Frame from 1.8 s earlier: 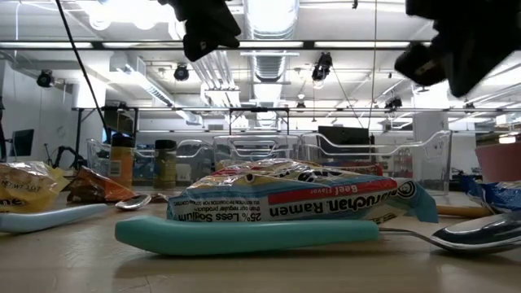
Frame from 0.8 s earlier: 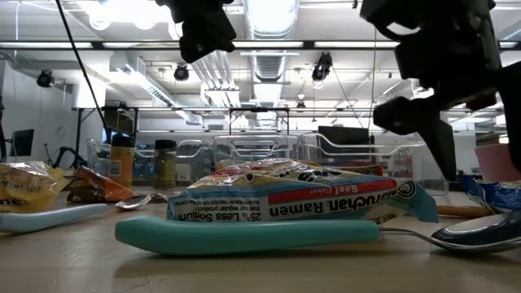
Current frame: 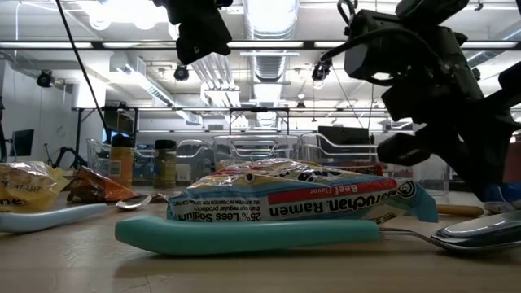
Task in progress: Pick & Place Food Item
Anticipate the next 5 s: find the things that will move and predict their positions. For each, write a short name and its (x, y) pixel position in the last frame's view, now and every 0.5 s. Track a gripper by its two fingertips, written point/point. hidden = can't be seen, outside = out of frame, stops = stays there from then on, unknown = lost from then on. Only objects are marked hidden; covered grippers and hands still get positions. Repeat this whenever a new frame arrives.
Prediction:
blue and yellow soy sauce ramen packet: (510, 199) (505, 174) (467, 146) (415, 157) (379, 173) (381, 175) (381, 175) (381, 175) (384, 178) (388, 179) (392, 179)
yellow-handled spoon: (399, 209) (399, 209) (399, 209) (391, 208) (382, 208) (386, 208) (386, 208) (386, 208) (388, 208) (392, 209) (397, 210)
robot's right gripper: (496, 201)/(493, 202) (484, 152)/(483, 152) (459, 81)/(459, 81) (413, 35)/(413, 36) (407, 78)/(407, 79) (397, 75)/(397, 75) (388, 75)/(377, 94) (377, 132)/(367, 142) (382, 155)/(374, 165) (396, 173)/(389, 181) (393, 173)/(393, 173)

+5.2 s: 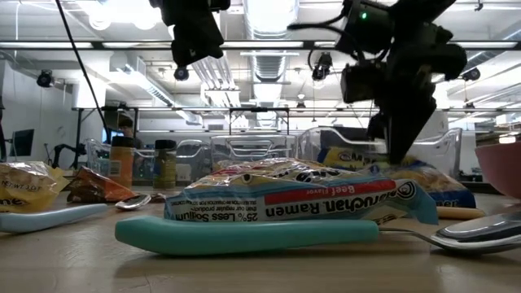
blue and yellow soy sauce ramen packet: (394, 179) (384, 148) (367, 108) (326, 87) (273, 84) (262, 120) (263, 138) (262, 151) (255, 165) (251, 170) (251, 172)
robot's left gripper: (220, 56)/(220, 44) (220, 56)/(220, 44) (220, 56)/(220, 44) (221, 52)/(221, 40) (218, 37)/(219, 27) outside outside stops
robot's right gripper: (394, 162)/(394, 162) (389, 104)/(389, 104) (380, 69)/(380, 69) (324, 38)/(324, 38) (276, 61)/(276, 61) (267, 97)/(267, 97) (269, 122)/(269, 122) (271, 130)/(271, 130) (251, 147)/(251, 147) (253, 152)/(253, 152) (253, 152)/(253, 152)

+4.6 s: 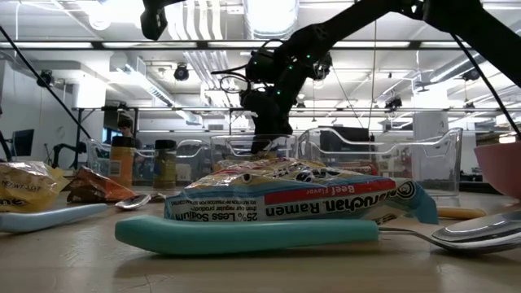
robot's left gripper: outside outside outside outside (201, 2)/outside (207, 22)/(208, 8) (206, 24)/(206, 11) (204, 21)/(204, 7) (195, 37)/(195, 24) (194, 40)/(194, 27) (192, 43)/(192, 30)
robot's right gripper: (253, 152)/(253, 152) (252, 152)/(252, 152) (256, 159)/(256, 159) (252, 154)/(255, 158) (254, 137)/(260, 144) (284, 65)/(283, 82) (373, 65)/(370, 80) (399, 74)/(391, 91) (396, 144)/(385, 153) (400, 201)/(385, 195) (400, 239)/(389, 229)

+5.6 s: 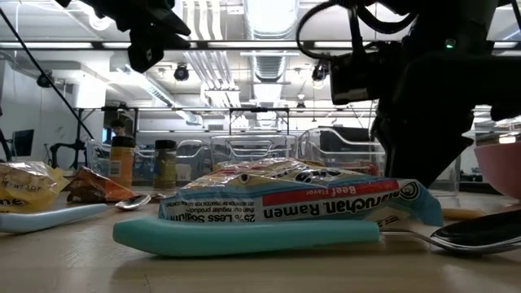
yellow-handled spoon: (399, 211) (404, 194) (390, 129) (380, 84) (375, 81) (374, 90) (376, 119) (377, 146) (379, 166) (380, 173) (383, 174)
robot's left gripper: (189, 47)/(189, 35) (188, 48)/(189, 36) (188, 49)/(188, 37) (189, 47)/(189, 34) (198, 34)/(199, 21) (201, 38)/(202, 26) (208, 39)/(209, 27) stops
robot's right gripper: (393, 220)/(392, 218) (406, 197)/(404, 196) (399, 131)/(398, 133) (391, 88)/(391, 91) (387, 82)/(387, 84) (387, 92)/(386, 94) (389, 121)/(387, 123) (387, 150)/(385, 151) (386, 172)/(385, 173) (384, 177)/(383, 178) (393, 179)/(392, 180)

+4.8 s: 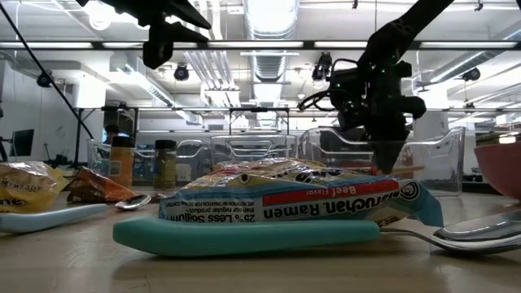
yellow-handled spoon: (380, 173) (388, 176) (392, 178) (392, 182) (392, 185) stops
clear plastic bin: (382, 162) (386, 158) (388, 157) (391, 155) (392, 156) (392, 161) stops
robot's left gripper: (208, 41)/(210, 28) (208, 41)/(210, 28) (208, 41)/(210, 28) (208, 41)/(210, 28) (208, 41)/(210, 28) (208, 41)/(210, 29) (208, 41)/(210, 29) (210, 38)/(212, 26) (212, 34)/(214, 22) (219, 21)/(220, 8) (219, 19)/(219, 6)
robot's right gripper: (388, 176)/(386, 178) (394, 181)/(393, 182) (398, 183)/(397, 184) (401, 183)/(397, 185) (400, 181)/(395, 185) (389, 153)/(385, 160) (386, 131)/(384, 141) (359, 73)/(359, 90) (356, 46)/(356, 64) outside/(344, 22) outside

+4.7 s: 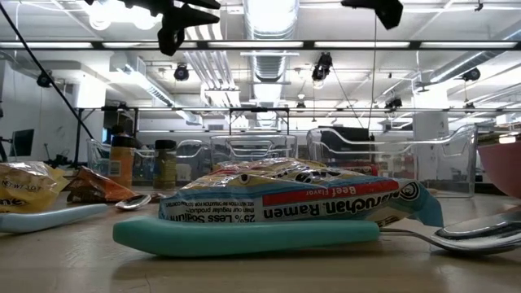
robot's left gripper: (219, 20)/(220, 7) (218, 17)/(218, 4) (214, 28)/(214, 14) (202, 54)/(203, 41) (196, 55)/(196, 42) (195, 56)/(194, 42) (198, 57)/(197, 43) (163, 84)/(162, 71) (143, 114)/(144, 108) (146, 165)/(140, 161) (156, 181)/(151, 174)
robot's right gripper: outside/(342, 3) outside outside/(380, 19) outside/(396, 28) (383, 27)/(387, 61) (359, 95)/(378, 121) (348, 131)/(372, 143) (302, 68)/(306, 92) (295, 70)/(303, 94) (299, 51)/(306, 78) (314, 33)/(318, 65)

